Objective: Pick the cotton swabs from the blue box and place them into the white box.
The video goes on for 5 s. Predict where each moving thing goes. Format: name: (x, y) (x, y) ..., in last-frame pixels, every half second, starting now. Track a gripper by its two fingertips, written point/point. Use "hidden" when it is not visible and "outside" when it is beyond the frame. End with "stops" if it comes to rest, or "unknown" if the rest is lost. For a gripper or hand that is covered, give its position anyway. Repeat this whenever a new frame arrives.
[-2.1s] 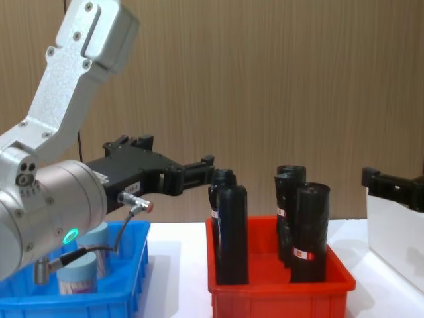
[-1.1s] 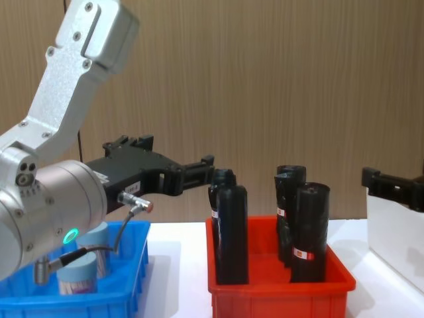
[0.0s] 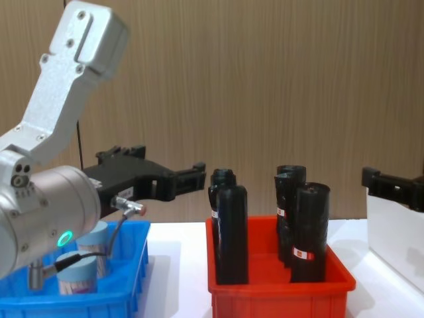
clear swab jar with blue lid: (78, 277) (78, 277) (78, 277) (78, 277) (78, 277) (78, 277) (79, 277) (80, 273) (88, 249) (117, 211) (156, 182)
left gripper: (140, 154)/(200, 174) (110, 174)/(169, 188) (79, 194)/(137, 203) (54, 220)/(110, 225) (49, 230)/(104, 235) (55, 242)/(107, 246) (63, 252)/(106, 254) (67, 250)/(102, 252) (75, 221)/(110, 224) (104, 178)/(139, 182) (145, 144)/(178, 148)

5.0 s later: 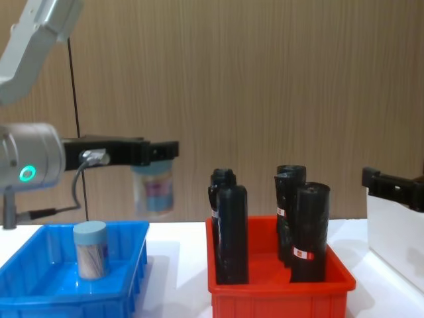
clear swab jar with blue lid: (153, 183) (204, 167) (239, 163) (254, 160) (258, 159) stops
left gripper: (141, 146)/(174, 150) (193, 123)/(226, 128) (228, 114)/(262, 122) (243, 111)/(277, 119) (246, 110)/(281, 117) stops
right gripper: (367, 177)/(423, 165) (367, 177)/(423, 165) (367, 177)/(423, 165) (366, 177)/(423, 165) (341, 191)/(397, 178) (311, 196)/(365, 184) (286, 191)/(335, 183) (269, 187)/(315, 180) (258, 184)/(300, 178) (250, 180)/(285, 175) (245, 177)/(277, 172)

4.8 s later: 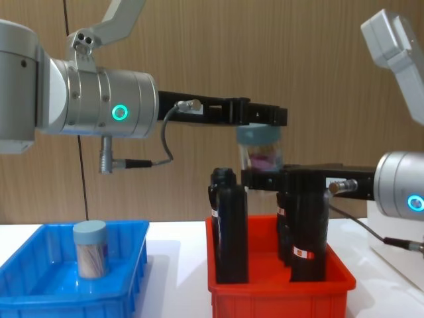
clear swab jar with blue lid: (260, 158) (261, 156) (261, 153) (272, 155) (314, 157) hidden hidden hidden hidden hidden hidden
right gripper: (245, 178)/(277, 174) (245, 175)/(276, 171) (244, 172)/(276, 167) (255, 174)/(287, 170) (297, 177)/(331, 173) outside outside outside outside outside outside

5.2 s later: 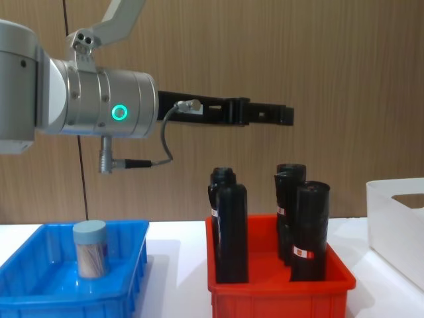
left gripper: (242, 109)/(290, 117) (242, 109)/(290, 117) (239, 113)/(286, 121) (226, 123)/(275, 132) (193, 142)/(247, 155) (166, 146)/(223, 166) (149, 144)/(209, 166) stops
right gripper: outside outside outside outside (419, 181)/(423, 171) (396, 183)/(423, 171) (372, 179)/(423, 167) (367, 177)/(423, 165) (369, 182)/(423, 170) (367, 192)/(421, 179) (352, 203)/(403, 190)

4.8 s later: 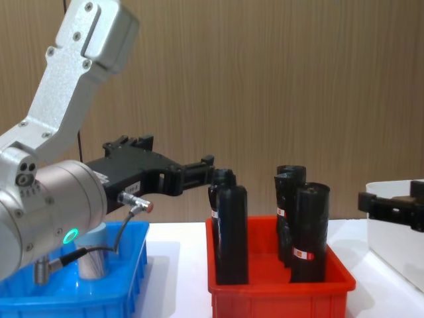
black garbage bag roll: (310, 235) (310, 235) (310, 235) (310, 235) (310, 235) (306, 236) (302, 220) (334, 190) (375, 156) (416, 123) hidden
right gripper: (363, 202)/(415, 189) (336, 203)/(384, 191) (315, 205)/(360, 194) (299, 208)/(342, 197) (287, 208)/(329, 198) (282, 209)/(317, 200) (280, 189)/(313, 180) (314, 154)/(342, 146) (357, 117)/(379, 110) (400, 80)/(417, 73) outside

